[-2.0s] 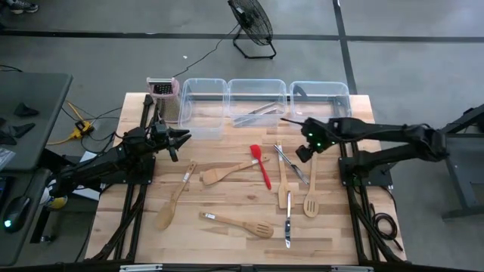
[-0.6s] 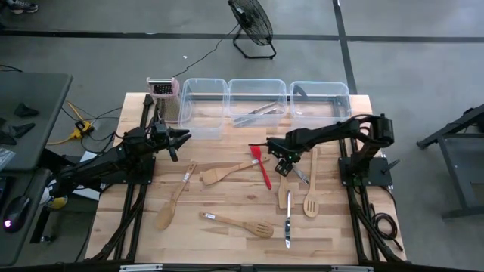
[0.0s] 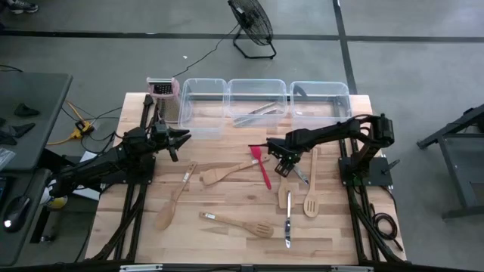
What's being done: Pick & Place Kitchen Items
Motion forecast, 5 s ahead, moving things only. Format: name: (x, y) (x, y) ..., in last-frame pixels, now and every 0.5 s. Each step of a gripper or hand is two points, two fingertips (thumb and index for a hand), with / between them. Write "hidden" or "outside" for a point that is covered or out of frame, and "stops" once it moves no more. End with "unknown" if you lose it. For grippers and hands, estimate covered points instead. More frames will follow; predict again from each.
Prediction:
steel table knife: (291, 165) (291, 163) (291, 163) (287, 154) (282, 145) (268, 125) (258, 110) (260, 108) (260, 107) (258, 109) (257, 111)
hand on the right: outside outside outside outside outside outside outside outside (290, 266)/(286, 254) (288, 261)/(282, 246) (286, 256)/(278, 240)
robot's right gripper: (287, 164)/(290, 160) (289, 162)/(290, 161) (290, 162)/(290, 161) (286, 158)/(287, 157) (281, 148)/(282, 147) (271, 132)/(271, 130) (255, 106)/(256, 104) (256, 99)/(256, 97) (256, 95)/(255, 94) (256, 97)/(255, 96) (259, 98)/(258, 96)

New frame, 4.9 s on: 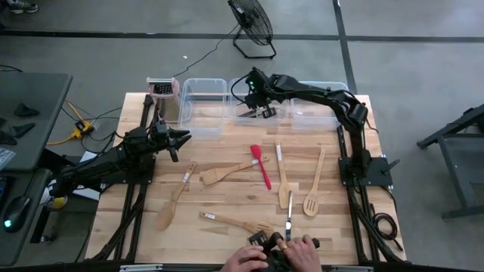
hand on the left: (268, 265)/(265, 256) (272, 267)/(271, 258) (278, 270)/(278, 266) outside outside outside outside outside outside outside outside
hand on the right: (286, 257)/(278, 240) (288, 259)/(281, 243) (292, 268)/(289, 255) outside outside outside outside outside outside outside outside
robot's right gripper: (258, 98)/(258, 96) (259, 97)/(257, 93) (255, 95)/(257, 87) (265, 114)/(273, 107) (275, 137)/(284, 130) (291, 169)/(299, 162) (290, 196)/(302, 194) (286, 212)/(297, 212) (284, 211)/(295, 211) (289, 209)/(294, 208) (290, 209)/(292, 208)

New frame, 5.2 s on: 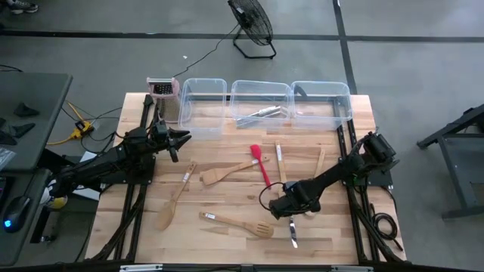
steel table knife: (291, 220) (282, 203) (273, 170) (272, 124) (273, 103) (272, 103) (269, 109) (267, 112) (265, 114) stops
hand on the right: outside outside outside outside (306, 270)/(301, 267) (303, 270)/(297, 263) (297, 267)/(289, 255) (294, 266)/(287, 252) (296, 264)/(290, 249) (299, 266)/(294, 250) (303, 269)/(300, 258)
robot's right gripper: (291, 211)/(292, 211) (285, 211)/(286, 211) (270, 162)/(271, 161) (264, 120)/(265, 119) (264, 96)/(264, 94) (256, 97)/(256, 95) (256, 98)/(256, 97) (256, 100)/(256, 98) (257, 98)/(257, 94) (258, 92)/(260, 85) (257, 91)/(260, 85)

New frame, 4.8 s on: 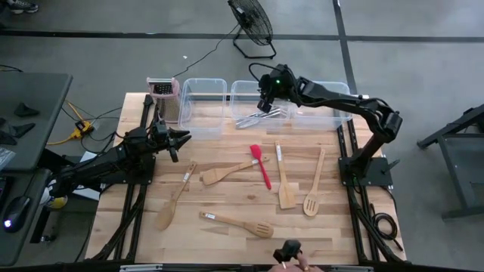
hand on the right: (302, 268)/(298, 253) (306, 270)/(303, 265) outside outside outside outside outside outside outside outside outside
robot's right gripper: (258, 90)/(262, 83) (259, 92)/(263, 85) (269, 105)/(272, 97) (277, 127)/(280, 120) (276, 144)/(281, 140) (269, 165)/(279, 160) (259, 177)/(268, 171) (258, 172)/(268, 167) (257, 174)/(267, 168) (257, 174)/(266, 168) (257, 172)/(262, 169)

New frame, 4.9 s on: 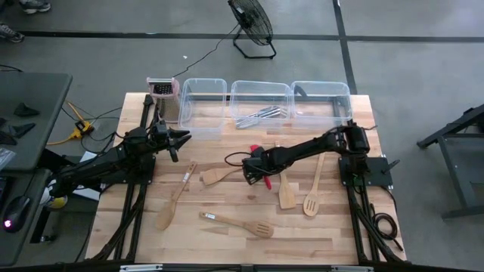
red silicone spatula: (261, 166) (259, 167) (258, 169) (258, 170) (257, 171) (253, 170) (244, 162) (242, 162) (256, 142) (283, 110) (315, 95)
robot's right gripper: (256, 173)/(263, 169) (258, 172)/(260, 170) (259, 172)/(260, 172) (259, 174)/(259, 174) (257, 176)/(257, 176) (254, 173)/(254, 173) (245, 166)/(245, 166) (241, 168)/(241, 168) (257, 147)/(257, 147) (283, 115)/(283, 115) (311, 97)/(311, 97)

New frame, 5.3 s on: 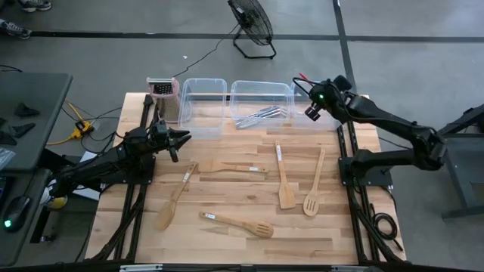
red silicone spatula: (321, 91) (321, 100) (321, 104) (318, 110) (316, 112) stops
hand on the left: outside (337, 270)/(349, 270) (336, 270)/(352, 269) (344, 270)/(360, 270) outside outside outside outside outside outside outside
robot's right gripper: (319, 93)/(319, 93) (325, 100)/(325, 100) (326, 103)/(327, 101) (324, 98)/(328, 92) (322, 94)/(332, 90) (297, 122)/(304, 117) (291, 147)/(296, 141) (282, 151)/(289, 149) (279, 158)/(287, 157) (282, 159)/(290, 157) (276, 155)/(285, 152)

